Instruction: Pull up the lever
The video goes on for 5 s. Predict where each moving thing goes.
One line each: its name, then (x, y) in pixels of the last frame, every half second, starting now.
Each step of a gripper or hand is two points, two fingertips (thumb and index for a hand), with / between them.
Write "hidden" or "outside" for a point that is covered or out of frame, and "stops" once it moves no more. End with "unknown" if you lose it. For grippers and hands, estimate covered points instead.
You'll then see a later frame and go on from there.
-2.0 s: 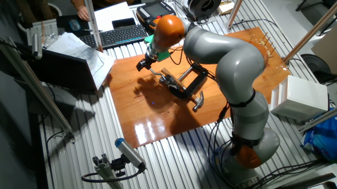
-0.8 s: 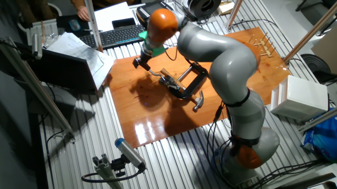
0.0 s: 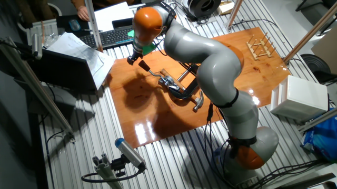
gripper: (130, 63)/(139, 58) (133, 65)/(142, 59) (135, 66)/(143, 59) (138, 66)/(144, 61) (139, 66)/(144, 62) (140, 65)/(145, 61) (141, 65)/(146, 62) (141, 66)/(146, 62) (142, 66)/(147, 62) stops

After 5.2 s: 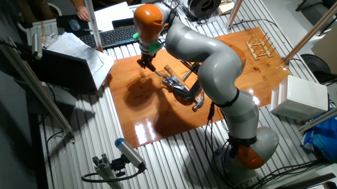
black and chrome lever press: (182, 80) (182, 80) (182, 80) (183, 79) (187, 79) (191, 78) (192, 78) (194, 78) (193, 78) (188, 77) (186, 77)
claw hammer with wooden handle: (187, 89) (187, 89) (187, 89) (187, 88) (191, 86) (195, 84) (196, 83) (196, 83) (196, 83) (192, 83) (189, 82)
gripper: (144, 67)/(149, 63) (144, 67)/(149, 63) (144, 67)/(149, 63) (145, 66)/(150, 63) (154, 63)/(159, 59) (160, 64)/(165, 60) (163, 62)/(168, 58) (167, 61)/(172, 57) (167, 60)/(172, 56) (159, 61)/(163, 57) (155, 60)/(160, 56)

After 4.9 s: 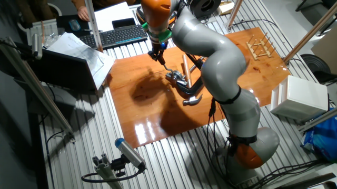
black and chrome lever press: (186, 77) (185, 77) (186, 77) (186, 78) (186, 78) (186, 78) (188, 79) (190, 80) stops
gripper: (155, 60)/(160, 56) (155, 60)/(160, 56) (155, 61)/(161, 56) (153, 61)/(161, 55) (149, 62)/(157, 55) (151, 63)/(157, 57) (155, 62)/(159, 60) (160, 61)/(160, 61) (162, 61)/(162, 61) (165, 60)/(165, 60) (168, 59)/(168, 59)

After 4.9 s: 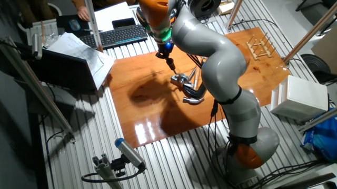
human hand: (90, 17)/(88, 21) (90, 17)/(88, 21) (90, 17)/(88, 21) (90, 17)/(88, 21) (90, 17)/(88, 21) (90, 17)/(88, 21) (90, 17)/(88, 21) (94, 12)/(90, 19) outside (197, 57)/(195, 63) (191, 58)/(190, 65)
gripper: (167, 59)/(167, 59) (167, 59)/(167, 59) (159, 59)/(161, 57) (155, 62)/(159, 58) (156, 64)/(162, 59) (160, 64)/(164, 61) (166, 61)/(166, 61) (167, 60)/(167, 60) (161, 57)/(161, 57) (159, 57)/(159, 57) (159, 56)/(159, 56)

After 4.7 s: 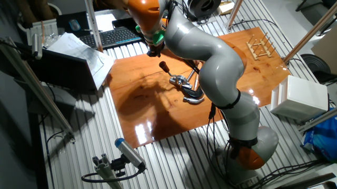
black and chrome lever press: (190, 81) (186, 80) (183, 79) (182, 79) (182, 79) (182, 79) (182, 79) (182, 79) (182, 79) (184, 79) (188, 78)
claw hammer with wooden handle: (196, 82) (191, 83) (185, 83) (184, 83) (184, 83) (184, 83) (184, 83) (184, 83) (184, 83) (185, 83) (187, 81)
human hand: (197, 57)/(195, 63) (186, 59)/(186, 66) (176, 61)/(176, 69) (173, 62)/(173, 70) (173, 62)/(173, 70) (173, 62)/(173, 70) (173, 62)/(173, 70) (174, 62)/(174, 70) (174, 62)/(174, 70) (175, 62)/(175, 70) (176, 61)/(177, 69)
gripper: (159, 56)/(159, 56) (158, 56)/(158, 56) (158, 55)/(158, 55) (158, 55)/(158, 55) (153, 57)/(155, 55) (149, 57)/(155, 53) (146, 58)/(156, 49) (148, 60)/(156, 52) (150, 63)/(157, 56) (151, 62)/(156, 58) (158, 60)/(163, 56)

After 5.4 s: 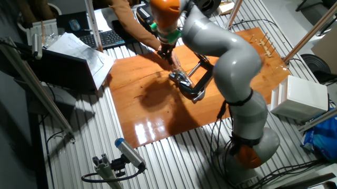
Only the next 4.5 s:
black and chrome lever press: (191, 78) (197, 76) (201, 75) stops
claw hammer with wooden handle: (189, 80) (193, 78) stops
human hand: (178, 60)/(180, 69) (181, 60)/(183, 67) (183, 61)/(184, 68) (184, 61)/(185, 69) (183, 61)/(185, 69) (183, 61)/(184, 68) (183, 60)/(184, 68) (183, 61)/(184, 68) (184, 61)/(185, 68) (185, 63)/(187, 69)
gripper: (166, 59)/(170, 55) (175, 58)/(180, 54) (181, 60)/(185, 56) (184, 64)/(188, 60) (181, 62)/(186, 58) (174, 58)/(183, 51) (165, 55)/(173, 49) (171, 59)/(175, 56) (182, 60)/(182, 60) (183, 60)/(183, 60)

